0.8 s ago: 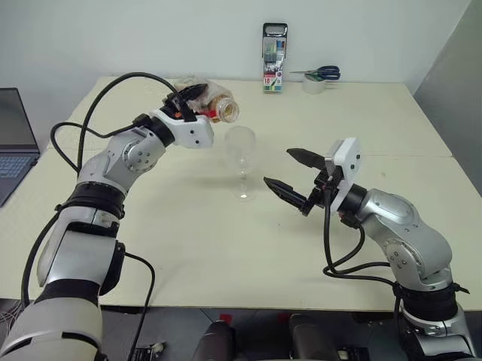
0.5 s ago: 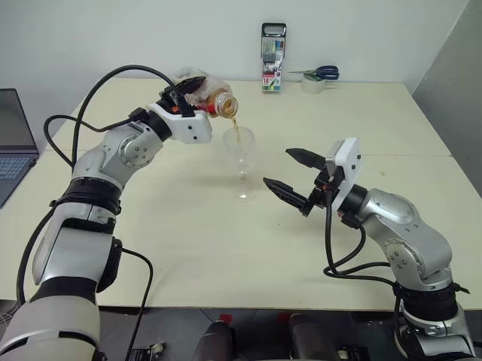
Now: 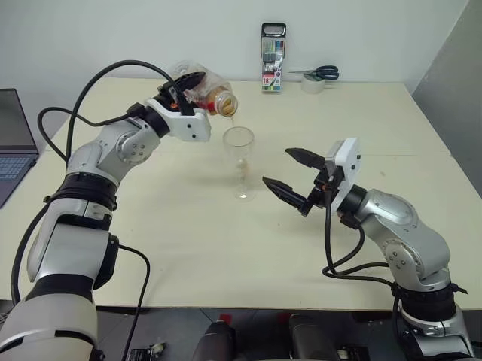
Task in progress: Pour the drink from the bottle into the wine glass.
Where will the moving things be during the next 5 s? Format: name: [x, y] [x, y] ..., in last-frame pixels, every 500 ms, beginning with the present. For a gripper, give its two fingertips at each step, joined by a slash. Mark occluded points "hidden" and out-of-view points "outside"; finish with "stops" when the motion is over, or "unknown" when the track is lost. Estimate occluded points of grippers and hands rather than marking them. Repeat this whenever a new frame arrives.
clear plastic bottle with red label: [203, 89] [200, 90] [201, 90] [201, 90] [200, 88] [200, 86] [201, 85] [206, 92] [197, 111] [166, 149] [160, 167]
left gripper: [206, 72]/[197, 105] [203, 74]/[194, 106] [204, 74]/[194, 106] [205, 75]/[194, 107] [204, 73]/[194, 105] [203, 71]/[194, 103] [205, 69]/[195, 102] [210, 75]/[197, 106] [200, 98]/[181, 120] [178, 147]/[148, 148] [179, 169]/[143, 167]
right gripper: [285, 150]/[262, 178] [282, 150]/[260, 178] [279, 155]/[257, 183] [276, 156]/[254, 185] [281, 154]/[260, 183] [289, 152]/[270, 182] [285, 156]/[266, 186] [280, 161]/[261, 189] [273, 160]/[253, 190] [257, 165]/[239, 197] [251, 166]/[232, 197]

